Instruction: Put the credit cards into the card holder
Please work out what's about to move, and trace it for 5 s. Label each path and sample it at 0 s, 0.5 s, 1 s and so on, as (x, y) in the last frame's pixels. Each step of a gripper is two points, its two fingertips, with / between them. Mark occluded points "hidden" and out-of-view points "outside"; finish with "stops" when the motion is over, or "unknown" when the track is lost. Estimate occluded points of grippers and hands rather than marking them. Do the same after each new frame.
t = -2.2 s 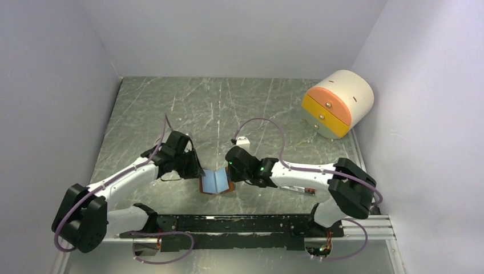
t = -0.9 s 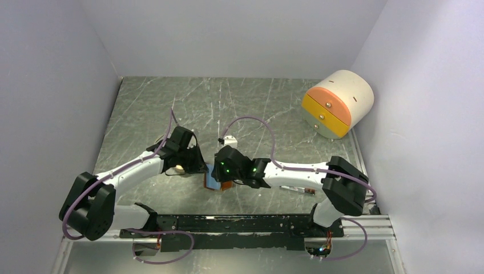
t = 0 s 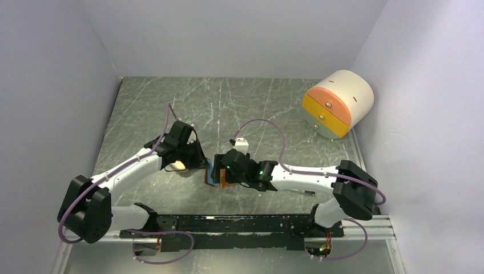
robot's right gripper: (212, 175)/(232, 174) (210, 174)/(230, 174) (212, 173)/(232, 173) (219, 174)/(239, 175) (223, 170)/(238, 171) (224, 172)/(232, 173) (222, 169)/(232, 171) (221, 166)/(231, 168) (230, 172)/(230, 172) stops

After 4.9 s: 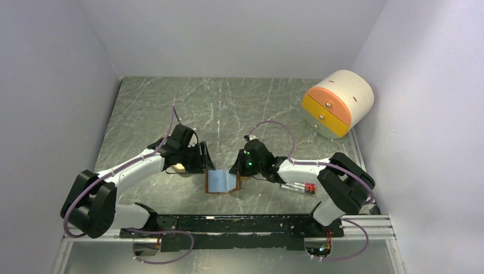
brown card holder with blue sleeves: (222, 181) (224, 182) (226, 182) (225, 181) (215, 182) (204, 189) (200, 192) (202, 190) (204, 187) (211, 183) (217, 181)
beige oval card tray: (170, 154) (172, 154) (172, 152) (172, 152) (174, 152) (178, 152) (178, 151) (190, 150) (206, 149) (222, 148) (230, 146)
silver credit card: hidden (165, 142) (165, 142) (165, 142) (167, 142) (170, 142) (171, 142) (184, 141) (201, 139) (218, 138) (227, 137)
robot's left gripper: (204, 172)/(214, 168) (207, 178)/(217, 175) (210, 181)/(219, 177) (216, 177)/(217, 177) (203, 179)/(204, 178) (191, 184)/(192, 183) (187, 188)/(188, 188) (188, 187)/(188, 187) (192, 183)/(193, 183) (207, 173)/(208, 173) (208, 174)/(212, 173)
robot's right gripper: (230, 171)/(231, 171) (231, 171)/(233, 171) (233, 172)/(233, 172) (232, 173)/(234, 173) (207, 140)/(216, 139) (185, 145)/(193, 142) (189, 149)/(192, 148) (194, 150)/(196, 149) (219, 150)/(221, 150) (243, 153)/(245, 153) (242, 144)/(252, 143)

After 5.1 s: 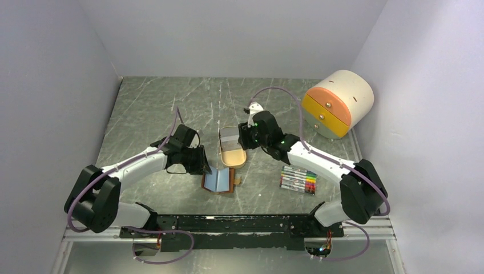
robot's right gripper: (239, 140)/(249, 136) (234, 148)/(240, 136) (231, 147)/(233, 133) (229, 142)/(230, 132) (231, 138)/(232, 133) (231, 144)/(232, 128) (231, 142)/(233, 128) (233, 137)/(234, 129) stops

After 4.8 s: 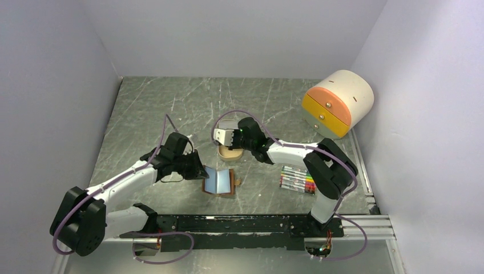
silver credit card: hidden hidden (225, 132) (226, 144) (225, 174) stops
robot's right gripper: (234, 136)/(234, 132) (232, 133)/(232, 133) (230, 128)/(230, 128) (230, 148)/(230, 148) (225, 179)/(225, 179) (226, 180)/(226, 180) (225, 180)/(225, 180) (225, 182)/(227, 182) (225, 182)/(228, 183) (226, 181)/(227, 181) (225, 179)/(225, 180)

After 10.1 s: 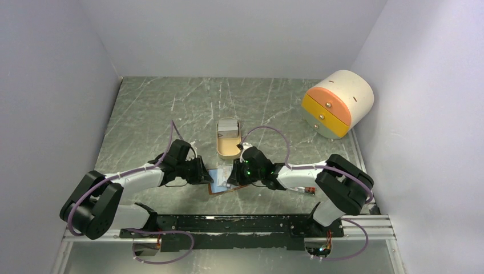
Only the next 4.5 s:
robot's right gripper: (228, 181)/(231, 181) (230, 181)/(230, 181) (228, 182)/(228, 182) (230, 184)/(230, 184) (230, 185)/(230, 185) (230, 185)/(230, 185) (231, 185)/(232, 185) (231, 179)/(240, 178) (229, 169)/(238, 170) (225, 169)/(234, 170)

